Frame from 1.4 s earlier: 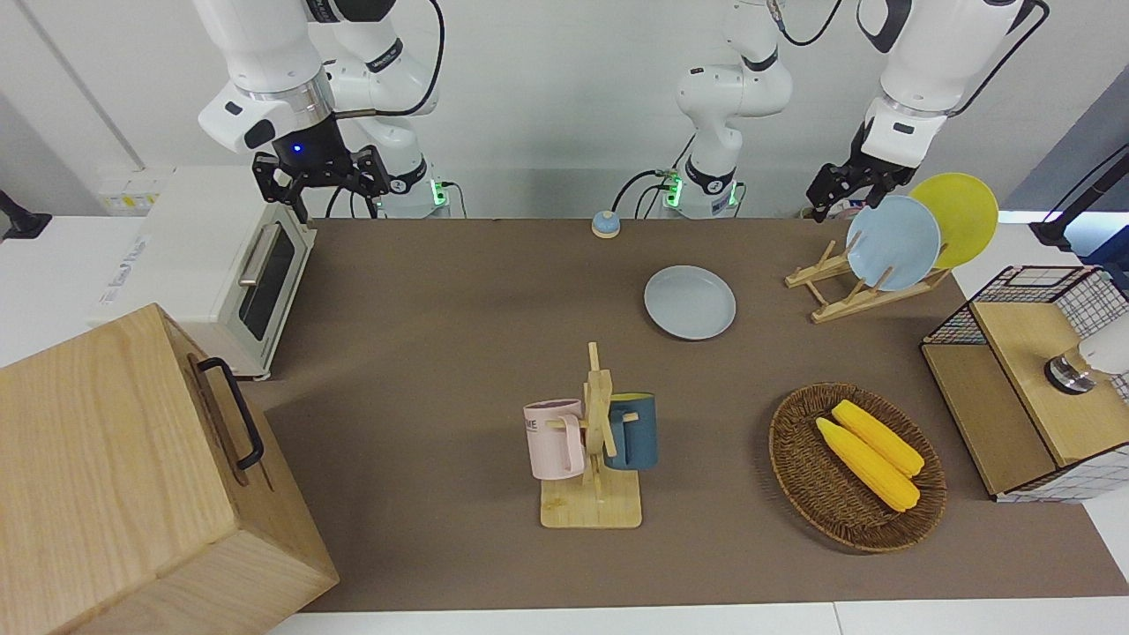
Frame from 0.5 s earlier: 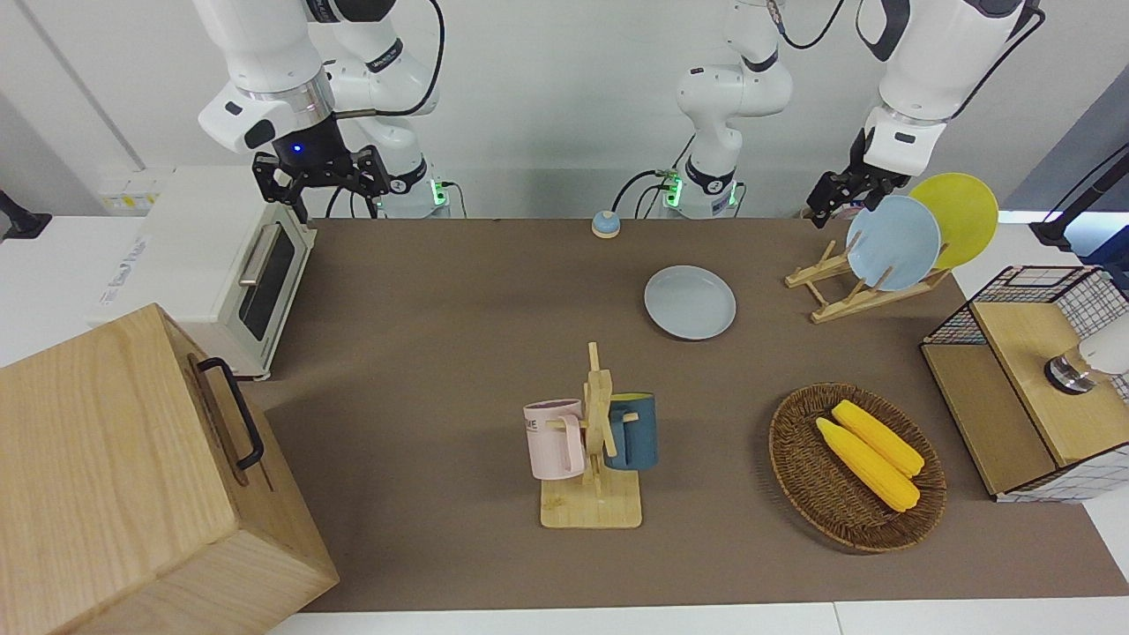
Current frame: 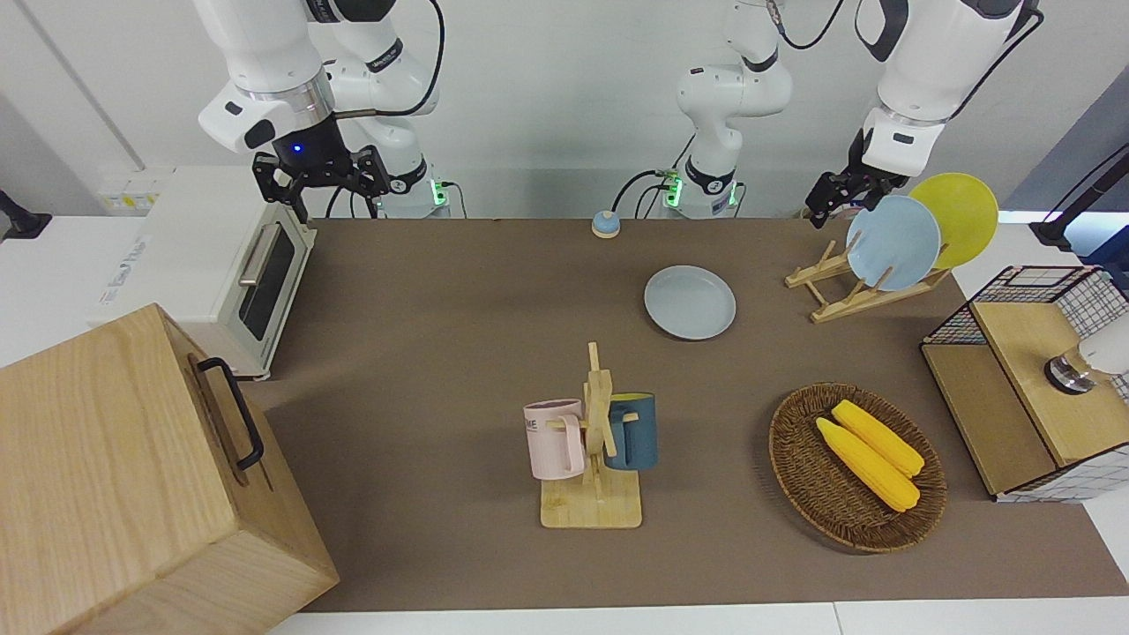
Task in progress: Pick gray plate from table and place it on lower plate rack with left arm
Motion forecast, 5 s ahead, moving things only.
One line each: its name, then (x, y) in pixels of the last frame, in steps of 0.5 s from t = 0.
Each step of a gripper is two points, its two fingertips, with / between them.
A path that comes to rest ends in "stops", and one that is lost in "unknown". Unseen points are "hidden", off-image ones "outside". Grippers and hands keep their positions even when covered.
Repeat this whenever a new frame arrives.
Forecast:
robot's left gripper: (818, 224)/(865, 207) (819, 224)/(866, 207) (808, 231)/(855, 215) (779, 268)/(824, 255) (758, 281)/(801, 270) (738, 279)/(778, 269) (718, 283)/(755, 273) (715, 294)/(745, 286) (725, 294)/(731, 293) (728, 293)/(729, 292) (743, 293)/(743, 293)

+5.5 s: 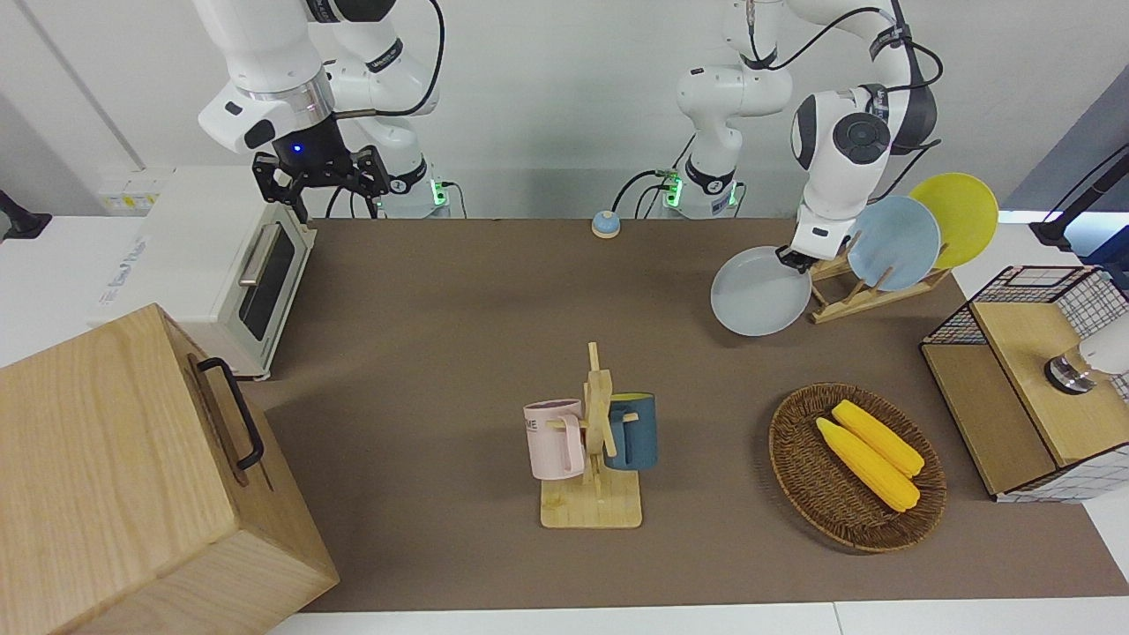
gray plate: (760, 291) (795, 271) (829, 250) (847, 251) (850, 256) (851, 261) (844, 268) stops
robot's left gripper: (805, 266)/(805, 266) (849, 238)/(849, 238) (870, 215)/(870, 215) (884, 210)/(884, 210) (888, 219)/(888, 219) (879, 223)/(879, 223) (871, 230)/(871, 230) (867, 232)/(871, 228) (838, 246)/(872, 216) (806, 258)/(847, 226) (807, 252)/(846, 226)

